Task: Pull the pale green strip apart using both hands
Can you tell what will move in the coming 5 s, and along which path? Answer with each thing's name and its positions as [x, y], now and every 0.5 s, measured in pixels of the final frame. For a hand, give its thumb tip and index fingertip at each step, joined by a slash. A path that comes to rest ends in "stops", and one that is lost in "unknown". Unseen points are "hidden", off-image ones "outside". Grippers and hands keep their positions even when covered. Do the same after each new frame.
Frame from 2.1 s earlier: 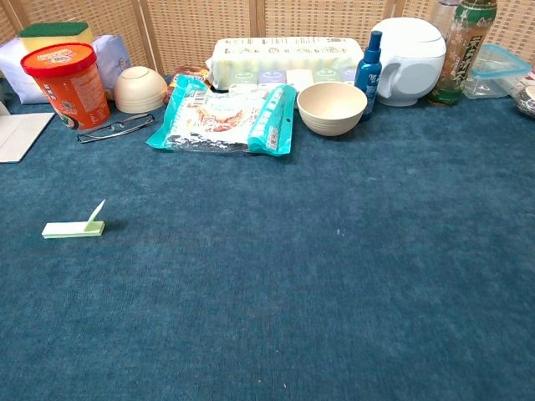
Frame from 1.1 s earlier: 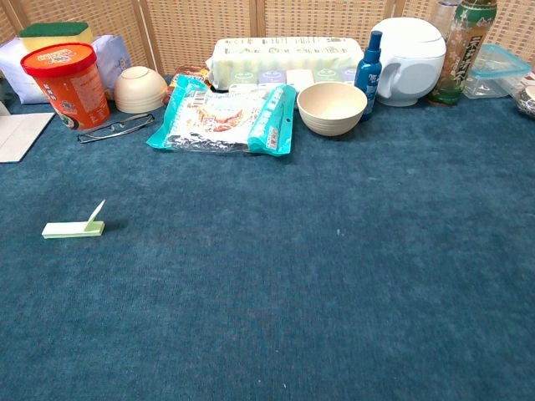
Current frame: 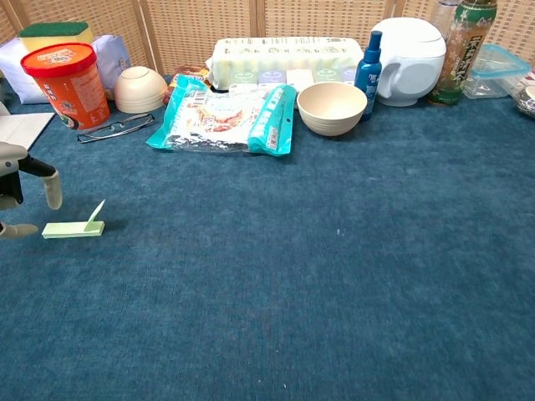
pale green sticky note pad: [74, 229] [74, 229] [74, 229] [74, 229] [72, 230] [71, 227] [79, 179] [94, 115] [174, 115] [224, 111] [232, 113]
pale green paper strip: [94, 216] [94, 216] [94, 216] [94, 216] [93, 216] [93, 216] [97, 165] [109, 97] [190, 99] [246, 99] [253, 103]
left hand: [35, 229]/[55, 206] [48, 235]/[67, 213] [56, 237]/[72, 218] [55, 238]/[70, 219] [54, 241]/[67, 222] [51, 237]/[63, 219] [58, 186]/[72, 169] [71, 121]/[89, 104] [151, 118]/[169, 103] [200, 112]/[221, 99] [207, 114]/[228, 100]
right hand: outside outside outside outside outside outside outside outside [527, 122]/[500, 63] [485, 106]/[449, 41] [471, 132]/[433, 90]

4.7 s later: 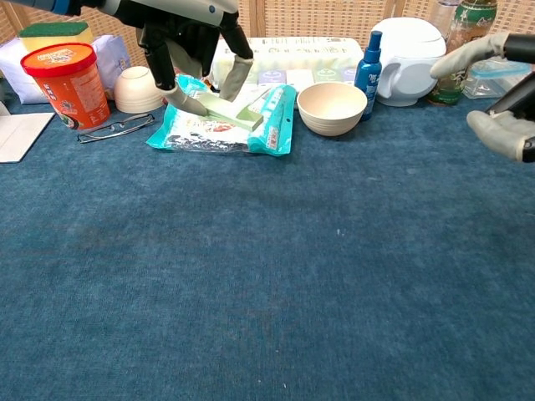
pale green sticky note pad: [229, 112] [233, 114] [239, 118] [247, 122] [259, 128] [266, 134] [273, 138] [280, 142] stops
pale green paper strip: [250, 101] [256, 104] [264, 108] [274, 111] [285, 117] [292, 126] [300, 131] [309, 134] [307, 134] stops
left hand: [205, 113]/[226, 99] [209, 114]/[230, 101] [215, 118]/[235, 105] [223, 121]/[243, 108] [233, 126]/[254, 114] [240, 132]/[261, 120] [247, 136]/[268, 124] [254, 140]/[276, 128] stops
right hand: [470, 117]/[433, 74] [471, 142]/[433, 100] [461, 127]/[424, 84] [437, 116]/[408, 87] [399, 120]/[381, 103] [370, 139]/[356, 100] [340, 149]/[335, 104] [315, 143]/[318, 109] [311, 135]/[316, 112] [312, 135]/[314, 114] [311, 134]/[314, 117]

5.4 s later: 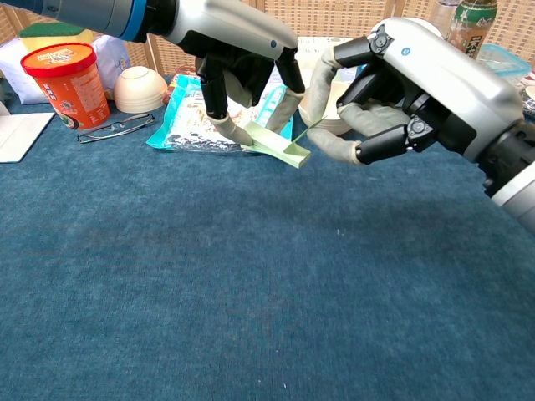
pale green sticky note pad: [276, 145] [277, 145] [278, 148] [276, 149] [275, 149] [275, 149] [272, 148] [262, 148] [241, 147] [204, 140] [196, 141]
pale green paper strip: [303, 133] [303, 133] [303, 133] [304, 134] [306, 134] [307, 134] [310, 134] [314, 134] [318, 138] [310, 196] [313, 258]
left hand: [251, 143]/[272, 131] [252, 144]/[273, 132] [252, 147]/[273, 135] [251, 148]/[272, 137] [249, 149]/[270, 137] [250, 149]/[270, 138] [247, 150]/[268, 138] [238, 151]/[258, 138] [218, 150]/[238, 136] [185, 141]/[203, 127] [177, 143]/[194, 130]
right hand: [309, 133]/[314, 119] [309, 132]/[318, 124] [310, 133]/[319, 126] [311, 134]/[321, 127] [312, 134]/[322, 126] [315, 133]/[324, 126] [317, 134]/[327, 127] [322, 137]/[331, 129] [329, 141]/[337, 133] [341, 156]/[334, 136] [372, 144]/[342, 86]

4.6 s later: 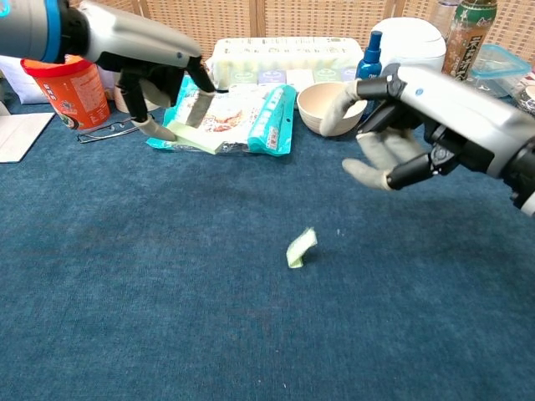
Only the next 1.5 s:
pale green sticky note pad: [192, 137] [196, 142] [215, 188] [219, 200]
pale green paper strip: [301, 246] [316, 261] stops
left hand: [174, 139]/[191, 126] [177, 144]/[194, 131] [168, 133]/[220, 99] [49, 108]/[104, 53]
right hand: [345, 164]/[325, 132] [379, 139]/[347, 74] [403, 123]/[370, 51] [462, 114]/[430, 49]

